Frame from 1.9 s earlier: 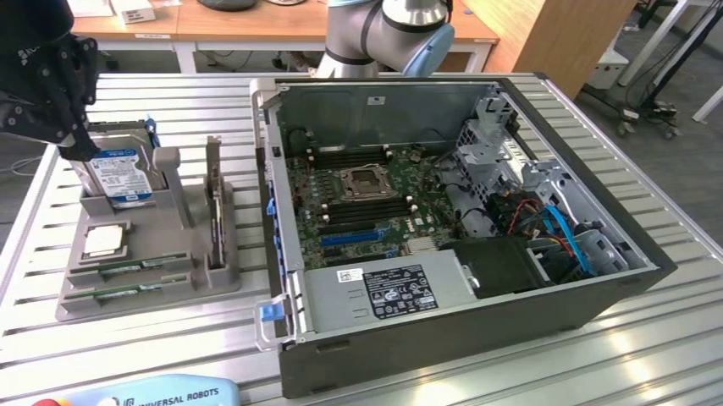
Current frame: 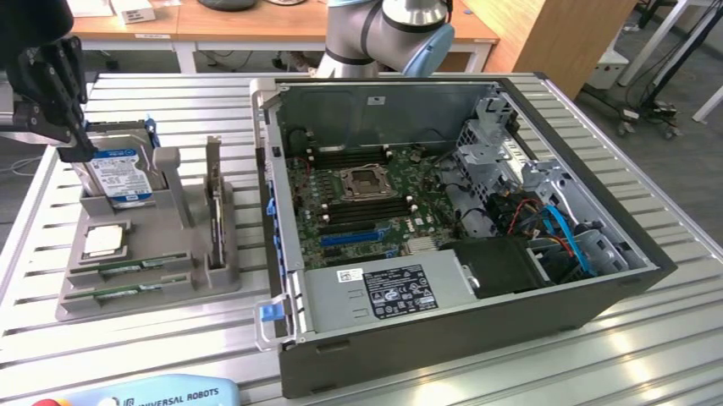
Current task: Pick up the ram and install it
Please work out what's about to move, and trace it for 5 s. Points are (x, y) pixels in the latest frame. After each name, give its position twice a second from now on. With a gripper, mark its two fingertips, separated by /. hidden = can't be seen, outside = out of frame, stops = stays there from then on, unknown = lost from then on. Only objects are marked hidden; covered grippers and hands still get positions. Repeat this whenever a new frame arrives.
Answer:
gripper: (81, 157)/(81, 157) (81, 158)/(81, 158) (81, 158)/(81, 158) (82, 155)/(80, 160) (84, 151)/(78, 165) (91, 164)/(86, 179) (94, 169)/(88, 183) (94, 169)/(89, 184) (93, 171)/(88, 186) (93, 174)/(88, 188) (95, 177)/(89, 192)

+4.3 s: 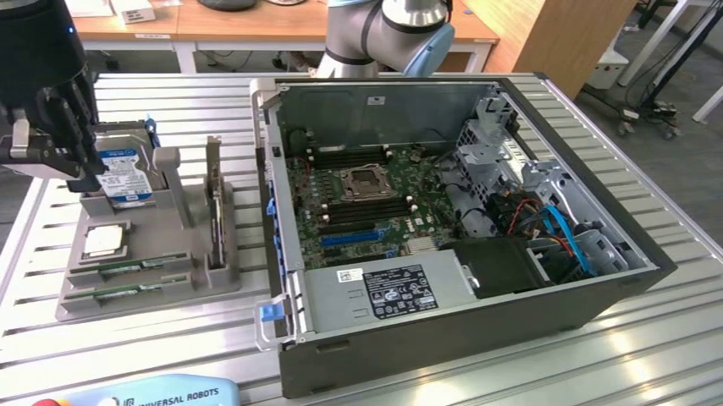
gripper: (93, 173)/(88, 188) (94, 176)/(89, 190) (96, 180)/(91, 195) (98, 184)/(93, 198) (100, 187)/(95, 202) (102, 190)/(97, 205) (103, 193)/(99, 208) (105, 196)/(100, 211) (106, 199)/(102, 214) (108, 202)/(104, 217) (110, 205)/(105, 220)

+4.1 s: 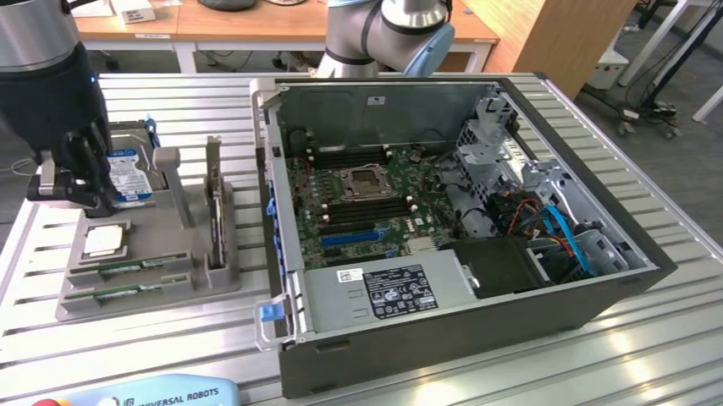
gripper: (107, 200)/(102, 214) (109, 203)/(104, 218) (110, 206)/(106, 220) (111, 208)/(107, 223) (113, 211)/(109, 225) (114, 213)/(110, 228) (115, 215)/(111, 229) stops

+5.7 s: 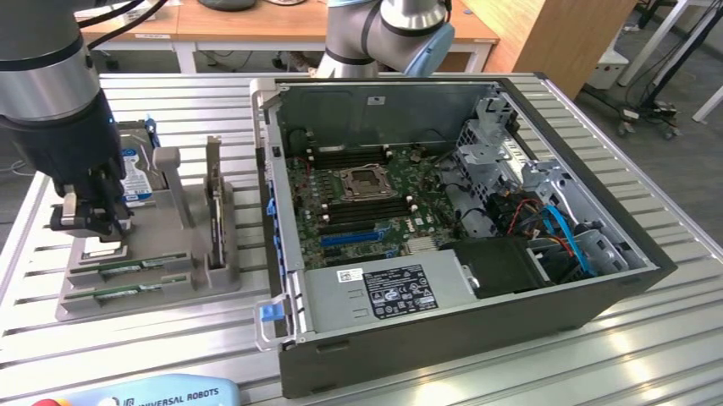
gripper: (120, 218)/(114, 238) (120, 220)/(115, 239) (120, 221)/(115, 241) (119, 224)/(114, 244) (119, 229)/(113, 249) (117, 233)/(112, 254) (116, 238)/(111, 259) (116, 239)/(111, 260) (117, 239)/(111, 261) stops

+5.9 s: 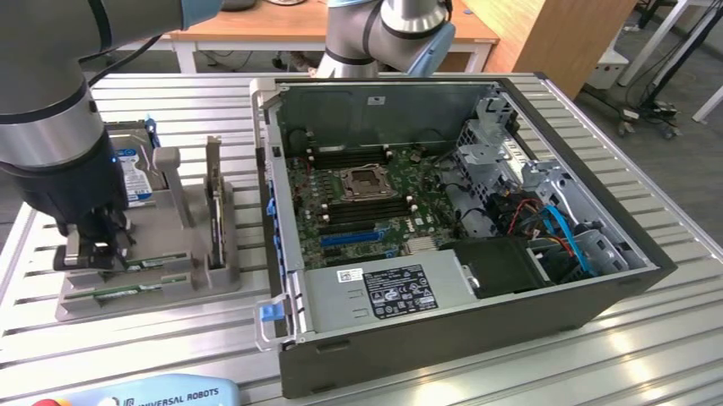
gripper: (122, 248)/(117, 269) (123, 250)/(118, 271) (124, 252)/(119, 273) (125, 254)/(120, 275) (126, 256)/(122, 277) (127, 258)/(123, 278) (128, 259)/(123, 279) (128, 261)/(123, 282) (128, 263)/(123, 283) stops

